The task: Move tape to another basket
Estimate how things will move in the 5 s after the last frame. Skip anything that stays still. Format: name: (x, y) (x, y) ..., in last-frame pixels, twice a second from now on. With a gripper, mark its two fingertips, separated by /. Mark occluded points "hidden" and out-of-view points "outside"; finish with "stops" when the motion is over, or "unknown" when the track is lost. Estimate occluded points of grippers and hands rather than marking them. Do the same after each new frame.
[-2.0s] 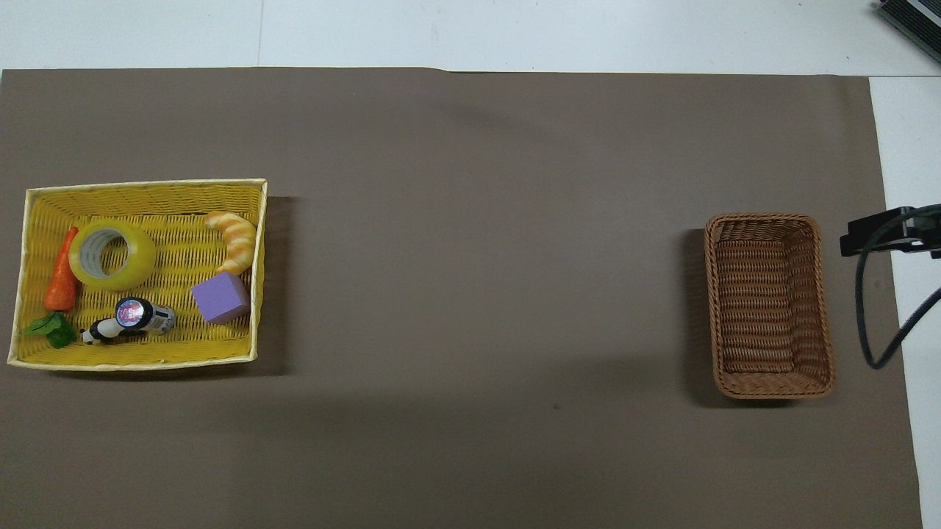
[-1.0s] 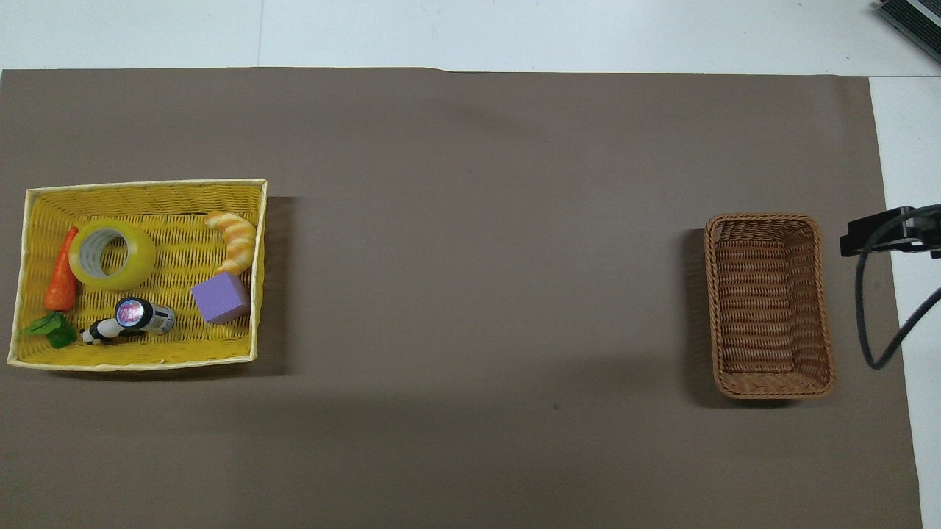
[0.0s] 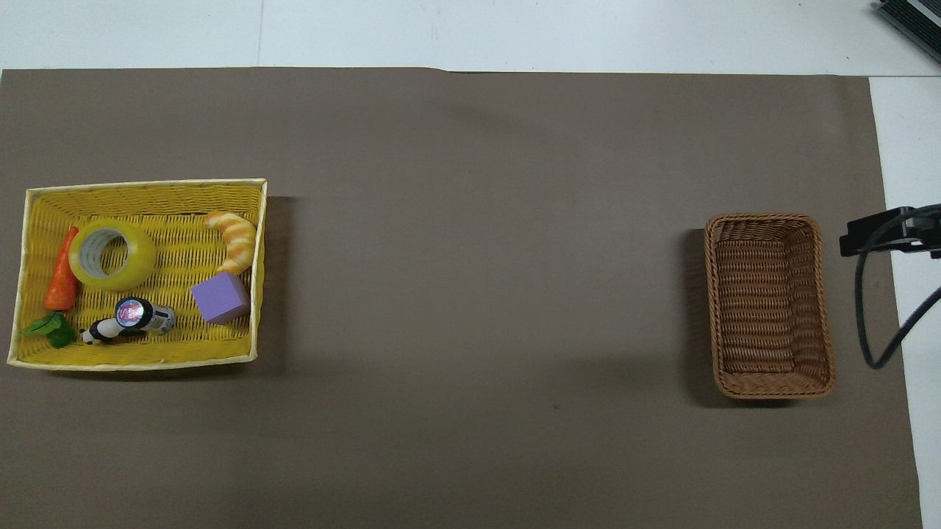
yellow tape roll: (113, 254) (113, 254) (113, 254) (113, 254) (113, 254) (119, 251) (135, 242) (200, 238) (293, 246) (372, 264) (427, 278)
robot's left gripper: outside (12, 221)/outside (57, 227)/outside (98, 231)/(42, 223) (110, 244)/(67, 236) (98, 246)/(86, 244) (100, 236)/(87, 233) (163, 233)/(150, 231) (273, 241)/(260, 240) (348, 259)/(335, 260) (407, 283)/(394, 285)
robot's right gripper: (932, 249)/(848, 247) (930, 249)/(847, 247) (936, 250)/(852, 247) (937, 253)/(853, 250) (935, 259)/(851, 256) (933, 264)/(850, 261) (928, 264)/(846, 261) (882, 257)/(812, 251) (783, 254)/(729, 248) (668, 242)/(631, 227) (574, 250)/(534, 240)

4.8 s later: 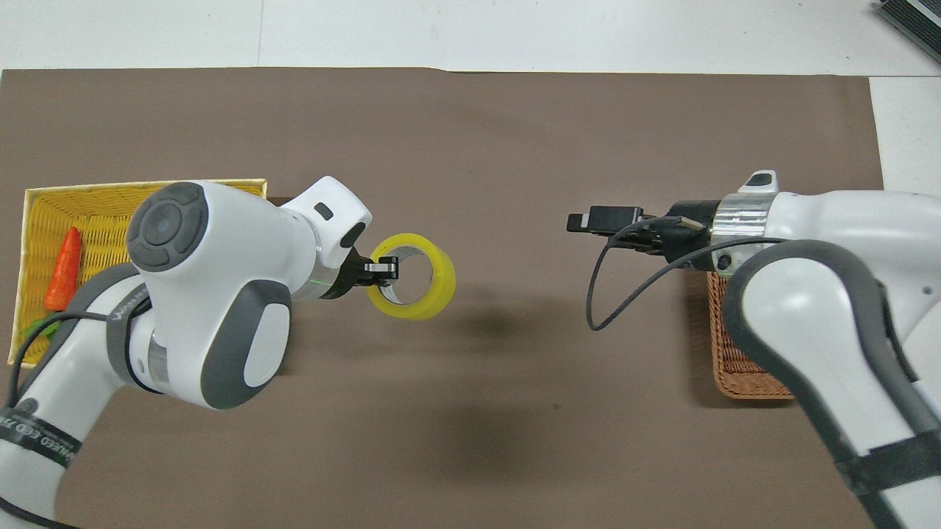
yellow tape roll: (410, 276) (448, 279) (455, 277) (460, 276) (462, 276) (463, 274) (463, 268) (463, 260) (465, 260) (485, 247) (531, 239)
robot's left gripper: (385, 275)/(372, 276) (424, 279)/(410, 280) (432, 277)/(419, 279) (436, 278)/(423, 280) (439, 278)/(426, 280) (440, 276)/(426, 279) (447, 271)/(413, 277) (435, 238)/(378, 250) (356, 224)/(296, 235) (241, 193)/(172, 195) (74, 187)/outside
robot's right gripper: (612, 239)/(576, 225) (537, 259)/(496, 251) (513, 268)/(474, 256) (494, 274)/(461, 261) (481, 270)/(466, 264) (477, 269)/(469, 266) (477, 265)/(473, 264) (476, 264)/(476, 264) (478, 263)/(478, 263) (496, 252)/(496, 252) (534, 245)/(534, 245)

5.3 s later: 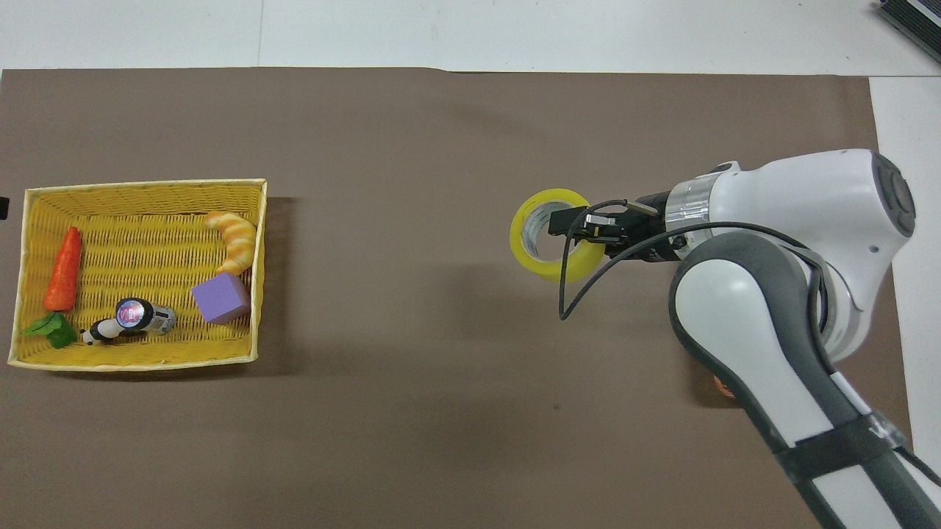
yellow tape roll: (557, 235) (612, 237) (708, 245) (764, 283) (787, 307) (780, 314) (786, 309) (795, 309) stops
robot's right gripper: (570, 241)/(570, 241) (629, 243)/(629, 243) (720, 250)/(720, 250) (766, 289)/(766, 289) (817, 311)/(817, 311) (796, 320)/(786, 319) (853, 299)/(799, 298) (888, 260)/(823, 262) (861, 231)/(786, 232) (846, 224)/(767, 227) (863, 229)/(782, 233)

